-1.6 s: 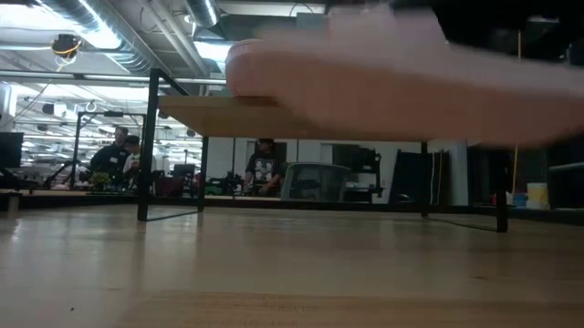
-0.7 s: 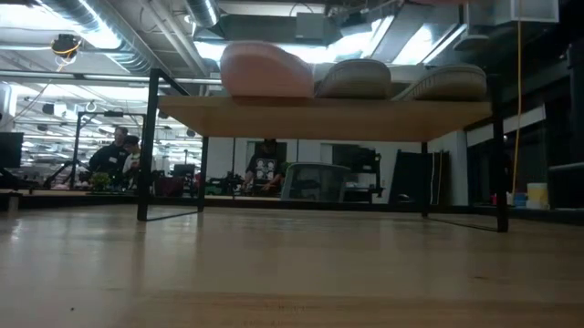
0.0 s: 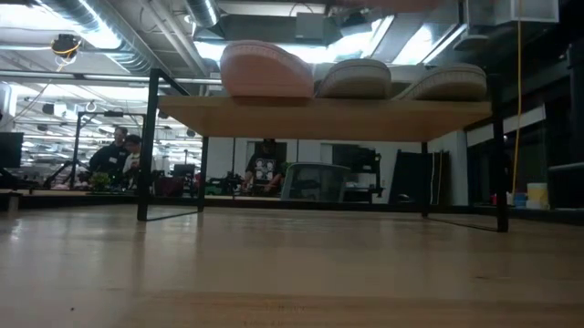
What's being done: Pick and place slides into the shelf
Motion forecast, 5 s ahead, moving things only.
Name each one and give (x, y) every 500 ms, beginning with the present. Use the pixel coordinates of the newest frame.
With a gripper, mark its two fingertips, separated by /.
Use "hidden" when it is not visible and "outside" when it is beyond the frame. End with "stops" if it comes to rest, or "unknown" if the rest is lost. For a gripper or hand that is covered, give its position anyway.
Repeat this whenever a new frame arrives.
pink slide sandal: (383, 0) (378, 1) (373, 2) (363, 4) (347, 7) (337, 6) (341, 3) (348, 1) hidden (328, 2) (302, 8)

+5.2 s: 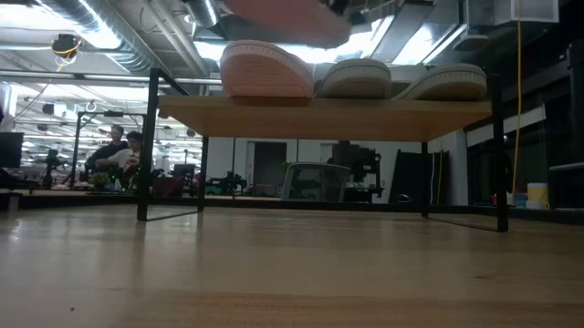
pink slide sandal: (285, 13) (273, 15) (261, 18) (249, 20) (257, 28) (259, 34) (257, 36) stops
robot's left gripper: outside outside outside outside outside (226, 17)/(226, 17) (222, 11)/(226, 17) outside outside outside outside

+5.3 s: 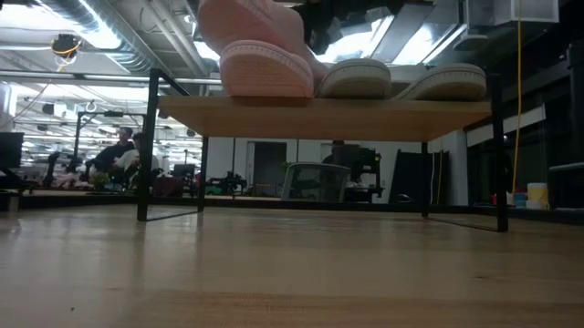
pink slide sandal: (260, 38) (259, 38) (259, 38) (257, 36) (249, 29) (240, 21) (231, 20) (221, 24) (210, 28) (205, 35) (201, 52)
robot's right gripper: outside/(277, 3) outside/(285, 14) outside/(280, 7) outside outside outside outside outside outside outside (223, 4)/(215, 16)

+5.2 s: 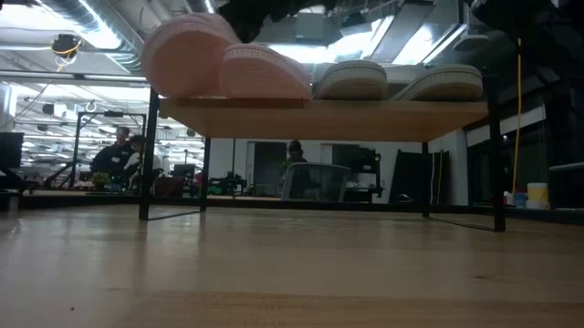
robot's right gripper: outside outside outside (254, 31)/(254, 31) (245, 51)/(245, 51) (236, 46)/(236, 46) (239, 44)/(239, 44) (251, 14)/(251, 14) outside outside outside

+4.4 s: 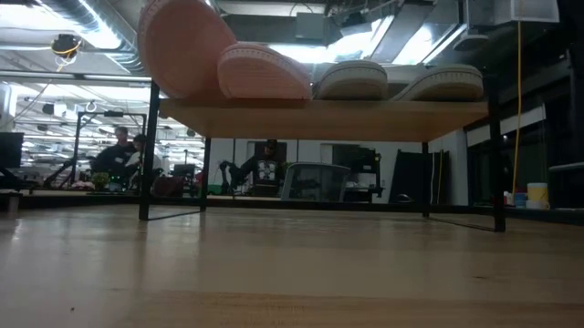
pink slide sandal: (193, 53) (193, 53) (193, 53) (193, 53) (193, 53) (193, 53) (193, 54) (198, 60) (200, 62) stops
robot's left gripper: outside outside outside outside outside outside outside (203, 19)/(203, 19) (210, 27)/(210, 27) outside outside

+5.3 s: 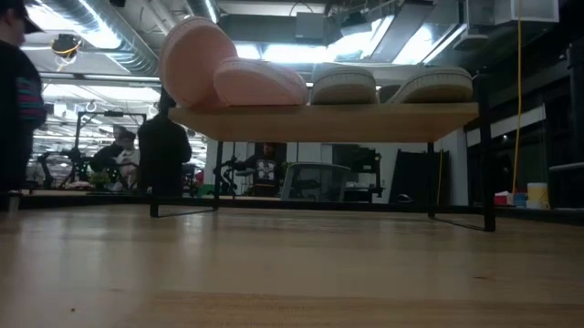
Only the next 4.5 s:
robot's left gripper: outside (148, 33)/(148, 33) (149, 66)/(149, 66) (157, 91)/(157, 91) (165, 104)/(165, 104) stops
robot's right gripper: outside outside outside outside outside outside (436, 57)/(435, 58) (445, 53)/(444, 54) (505, 13)/(503, 14) (536, 20)/(533, 21)

